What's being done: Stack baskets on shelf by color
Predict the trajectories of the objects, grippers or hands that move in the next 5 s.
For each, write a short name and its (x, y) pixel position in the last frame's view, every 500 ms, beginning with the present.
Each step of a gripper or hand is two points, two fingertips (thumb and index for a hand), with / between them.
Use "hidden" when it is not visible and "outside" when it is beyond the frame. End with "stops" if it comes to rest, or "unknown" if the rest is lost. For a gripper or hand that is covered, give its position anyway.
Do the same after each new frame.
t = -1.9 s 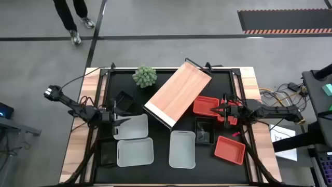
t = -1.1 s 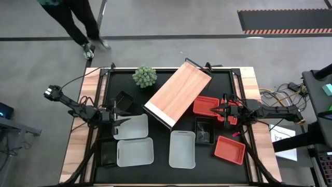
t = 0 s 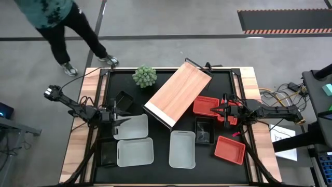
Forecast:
left gripper: (131, 119)/(131, 113) (131, 119)/(131, 113) (131, 119)/(131, 113) (131, 119)/(131, 113) (131, 119)/(131, 113) (131, 119)/(131, 113) (126, 114)/(126, 109) (119, 106)/(117, 102) (115, 101)/(113, 97) (125, 103)/(122, 97) (138, 117)/(135, 110)
right gripper: (210, 109)/(210, 110) (210, 109)/(210, 110) (210, 109)/(210, 110) (210, 109)/(210, 110) (210, 108)/(210, 110) (214, 106)/(214, 107) (218, 103)/(218, 104) (222, 101)/(222, 102) (224, 100)/(224, 101) (223, 100)/(223, 102) (221, 100)/(221, 102)
hand on the left: outside outside outside (25, 30)/(29, 36) (25, 28)/(26, 33) (23, 28)/(21, 32) (25, 27)/(23, 31) (31, 24)/(29, 29) (28, 26)/(30, 30) (16, 24)/(17, 28) outside

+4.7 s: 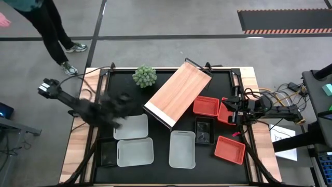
gray plastic basket: (135, 152) (135, 152) (135, 152) (135, 152) (135, 152) (135, 152) (135, 152) (135, 152) (135, 152) (135, 154) (147, 160)
left gripper: (133, 105)/(130, 99) (141, 124)/(138, 118) (149, 142)/(146, 137) (148, 145)/(141, 137) (148, 146)/(142, 136) (148, 147)/(145, 135) (147, 146)/(146, 135) (145, 144)/(145, 135) (143, 141)/(143, 138) (143, 143)/(144, 141) (153, 149)/(154, 147)

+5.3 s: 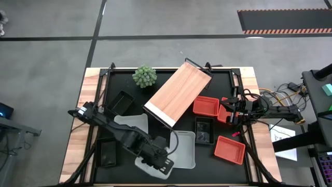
gray plastic basket: (155, 162) (179, 151) (192, 120) (175, 107) (167, 101) (169, 99) stops
left gripper: (159, 151)/(160, 149) (174, 146)/(173, 144) (188, 131)/(187, 129) (171, 114)/(171, 112) (164, 108)/(165, 106) (165, 107)/(166, 105) (165, 106)/(166, 104) (162, 109)/(168, 103) (164, 123)/(168, 113) (160, 121)/(162, 111) (153, 113)/(154, 105)
right gripper: (219, 101)/(219, 103) (219, 101)/(219, 103) (219, 101)/(219, 103) (219, 101)/(219, 103) (219, 101)/(219, 103) (219, 102)/(219, 103) (219, 102)/(219, 103) (219, 102)/(219, 103) (221, 100)/(221, 102) (211, 94)/(211, 96) (198, 88)/(198, 89)

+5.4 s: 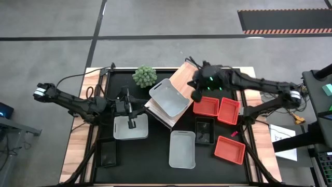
right gripper: (187, 83)/(187, 84) (178, 76)/(178, 78) (171, 80)/(171, 81) (168, 84)/(169, 85) (174, 85)/(174, 87) (185, 98)/(185, 100) (194, 112)/(195, 114) (200, 122)/(202, 127) (202, 129)/(206, 138) (202, 132)/(206, 141) (202, 137)/(205, 146)

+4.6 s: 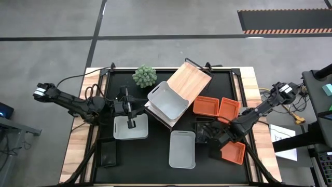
black plastic basket: (204, 131) (204, 131) (205, 132) (206, 134) (205, 132) (205, 118) (207, 102) (201, 91) (192, 84) (187, 82) (184, 85)
right gripper: (202, 132)/(206, 142) (202, 138)/(204, 146) (202, 143)/(203, 145) (207, 143)/(208, 145) (211, 138)/(212, 140) (213, 126)/(214, 128) (212, 113)/(213, 115) (207, 100)/(207, 103) (201, 91)/(201, 92) (196, 88)/(197, 90) (193, 91)/(195, 92)

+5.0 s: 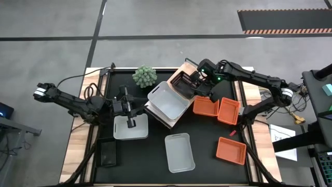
right gripper: (193, 91)/(195, 92) (193, 90)/(194, 92) (192, 89)/(195, 93) (191, 87)/(197, 95) (193, 88)/(199, 96) (195, 88)/(200, 97) (190, 86)/(195, 96) (191, 85)/(196, 95) (195, 99)/(199, 108) (198, 116)/(202, 125) (195, 133)/(199, 142)

